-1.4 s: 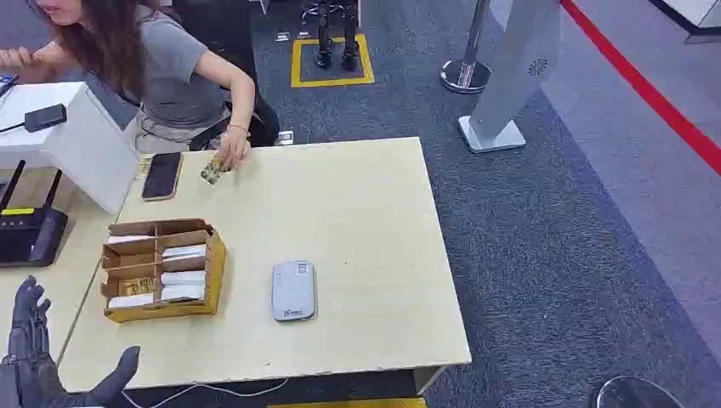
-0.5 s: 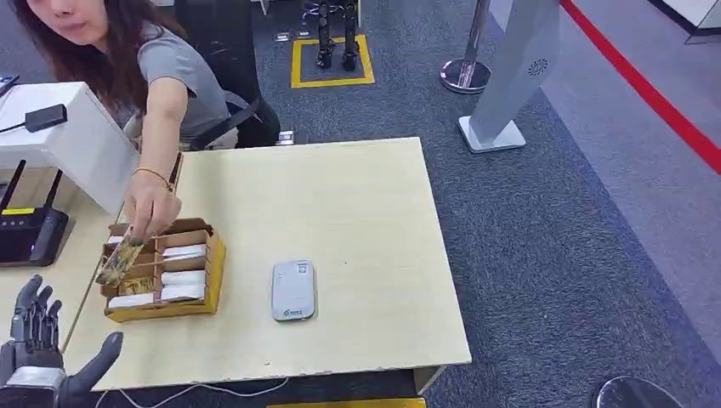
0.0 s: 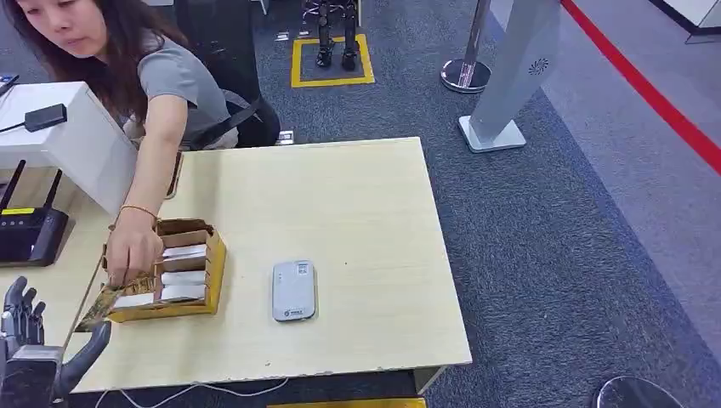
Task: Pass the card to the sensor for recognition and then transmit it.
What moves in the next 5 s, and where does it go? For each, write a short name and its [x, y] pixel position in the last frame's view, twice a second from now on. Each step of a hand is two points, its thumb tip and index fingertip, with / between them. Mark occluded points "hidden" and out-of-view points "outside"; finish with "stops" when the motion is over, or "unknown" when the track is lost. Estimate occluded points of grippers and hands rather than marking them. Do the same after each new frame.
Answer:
green and gold patterned card: [99, 308] [94, 306] [89, 305] [85, 303] [88, 299] [103, 279] [176, 252] [233, 250] [260, 261] [273, 278] [283, 291]
robot hand: [107, 323]/[24, 278] [98, 320]/[37, 287] [89, 316]/[51, 296] [80, 312]/[64, 305] [85, 309]/[68, 302] [101, 287]/[93, 282] [171, 263]/[170, 255] [228, 262]/[230, 252] [255, 272]/[259, 261] [267, 286]/[272, 274] [278, 297]/[284, 286]
human hand on the right: [110, 278]/[115, 289] [108, 278]/[112, 288] [106, 278]/[109, 288] [104, 277]/[106, 287] [169, 168]/[172, 177] [170, 166]/[171, 183] [168, 164]/[167, 187] [172, 155]/[168, 179] [179, 156]/[176, 178] [189, 165]/[190, 180] [196, 172]/[201, 183]

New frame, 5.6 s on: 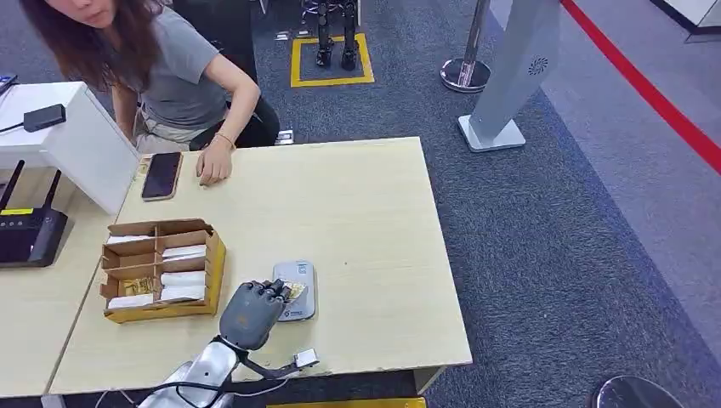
green and gold patterned card: [287, 293] [264, 277] [169, 214] [93, 216] [61, 219] [54, 221] [155, 169] [225, 172] stops
robot hand: [282, 300]/[288, 290] [264, 282]/[270, 272] [164, 221]/[160, 214] [90, 228]/[75, 223] [60, 234]/[40, 229] [61, 236]/[34, 228] [83, 238]/[6, 231] [69, 249]/[0, 277] outside outside outside
human hand on the right: [198, 174]/[202, 184] [198, 174]/[202, 184] [168, 153]/[177, 174] [104, 176]/[116, 194] [71, 199]/[76, 213] [60, 207]/[63, 218] [151, 153]/[159, 160] [212, 154]/[221, 171] [210, 157]/[213, 179] stops

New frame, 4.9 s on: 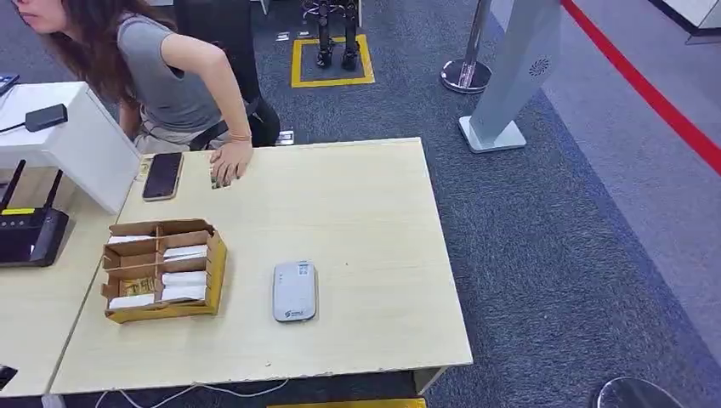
robot hand: outside outside [72, 339]/[34, 278] [108, 345]/[84, 282] [145, 352]/[133, 286] [155, 348]/[145, 282] [158, 341]/[147, 278] [163, 335]/[150, 273] [168, 332]/[157, 270] [171, 332]/[163, 271] [172, 333]/[165, 274]
human hand on the left: outside outside outside outside [68, 39]/[79, 46] [63, 43]/[67, 44] [58, 47]/[52, 42] [54, 51]/[45, 41] [96, 70]/[86, 63] [128, 118]/[122, 123] [141, 135]/[137, 147]

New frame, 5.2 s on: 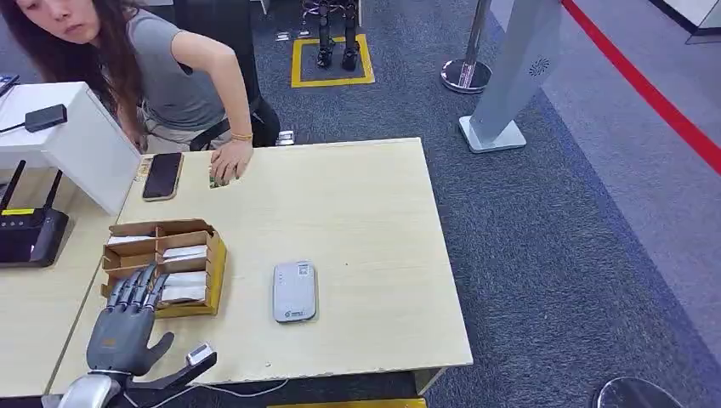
pale gold card: hidden hidden hidden hidden hidden hidden hidden [129, 248] [51, 176] [48, 148] [74, 140]
robot hand: [172, 334]/[166, 275] [177, 328]/[171, 269] [181, 323]/[176, 264] [183, 319]/[180, 266] [181, 308]/[182, 290] [180, 305]/[182, 295] [166, 292]/[168, 281] [128, 260]/[130, 245] [47, 188]/[50, 173] [44, 161]/[49, 143] [86, 160]/[91, 128]
human hand on the right: [212, 160]/[212, 178] [212, 160]/[212, 179] [212, 160]/[212, 180] [212, 160]/[212, 179] [212, 160]/[212, 178] [212, 160]/[212, 179] [212, 160]/[213, 180] [198, 155]/[198, 179] [119, 138]/[107, 168] [50, 139]/[29, 131] [77, 133]/[64, 128]

